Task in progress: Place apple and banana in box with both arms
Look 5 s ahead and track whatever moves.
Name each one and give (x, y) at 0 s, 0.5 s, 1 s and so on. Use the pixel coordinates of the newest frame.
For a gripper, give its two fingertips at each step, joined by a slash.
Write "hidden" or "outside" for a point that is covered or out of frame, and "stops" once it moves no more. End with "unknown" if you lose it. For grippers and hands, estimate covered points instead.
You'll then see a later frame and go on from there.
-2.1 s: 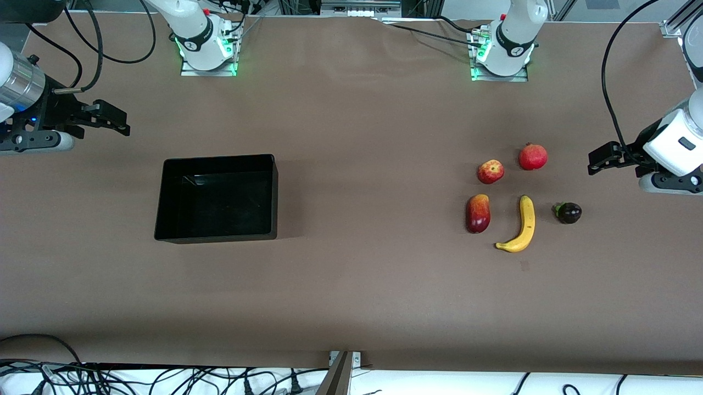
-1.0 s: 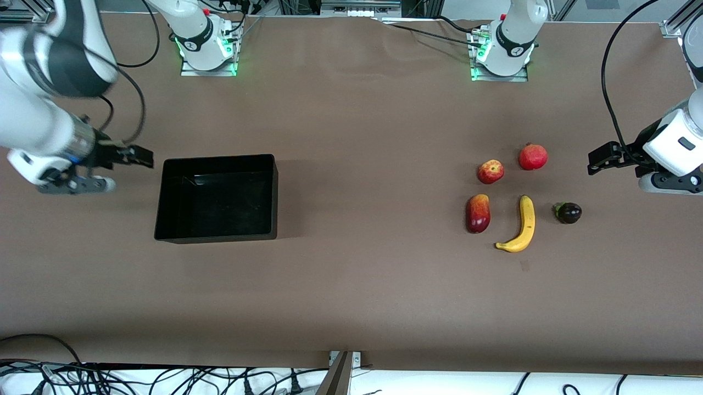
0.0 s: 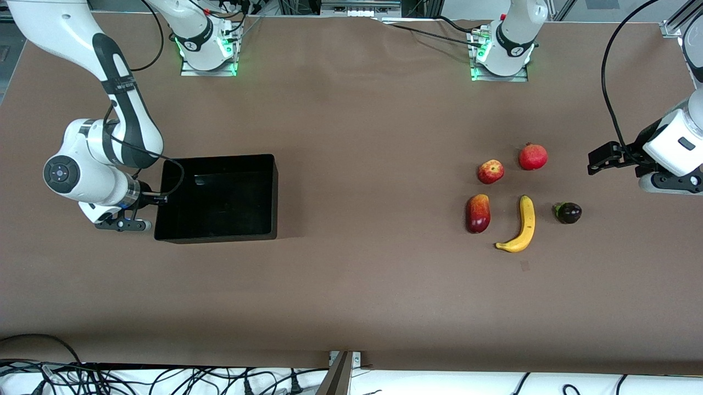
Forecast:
black box: (216, 199) (222, 200) (264, 207) (341, 201) (408, 196) (409, 195) stops
robot's left gripper: (591, 171)/(634, 173) (591, 171)/(634, 173) (590, 170)/(634, 172) (589, 169)/(633, 171) (589, 169)/(632, 171) (589, 169)/(632, 171) (586, 164)/(628, 166) (539, 154)/(575, 159) (504, 168)/(535, 180) (481, 164)/(507, 177) (482, 165)/(502, 175)
robot's right gripper: (147, 201)/(174, 203) (164, 204)/(170, 205) (202, 211)/(204, 211) (297, 196)/(299, 196) (350, 191)/(352, 191) (355, 192)/(357, 192) (355, 193)/(358, 193) (317, 200)/(342, 200) (199, 177)/(237, 177) (117, 126)/(157, 125) (89, 124)/(131, 121)

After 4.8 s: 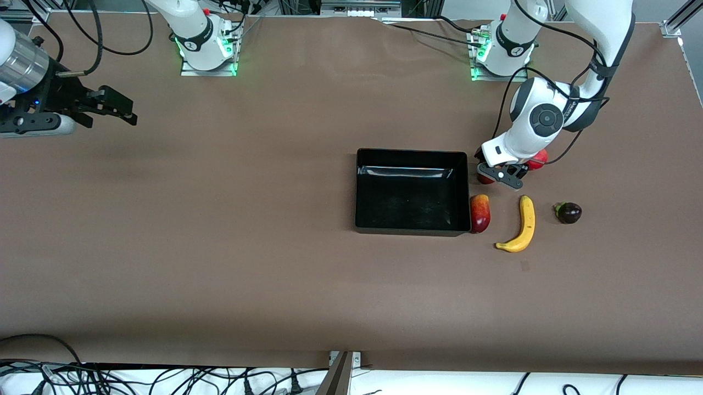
red-yellow apple: (491, 171) hidden hidden hidden hidden hidden (434, 176) stops
yellow banana: (523, 226) (523, 226) (523, 226) (523, 226) (523, 226) (523, 226) (522, 227) (523, 228) (515, 222) (484, 213) (442, 204)
robot's left gripper: (480, 163)/(505, 175) (496, 166)/(518, 176) (442, 168)/(465, 170) (420, 175)/(442, 174) (458, 188)/(490, 185) (520, 213)/(550, 223) (521, 220)/(534, 226) (524, 221)/(533, 226) (539, 219)/(549, 223) (428, 191)/(440, 191) (395, 183)/(404, 182)
robot's right gripper: (93, 124)/(133, 121) (87, 124)/(130, 122) (65, 125)/(112, 125) (77, 125)/(121, 125) stops

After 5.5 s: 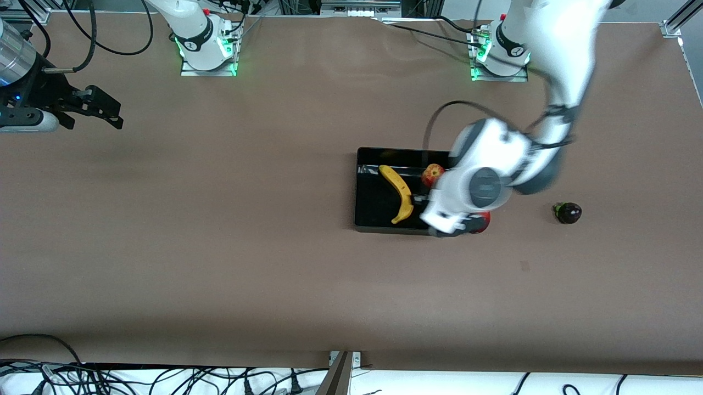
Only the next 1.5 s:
robot's left gripper: (420, 197)/(448, 190) (519, 184)/(560, 186) (602, 171)/(650, 174) (590, 155)/(632, 155)

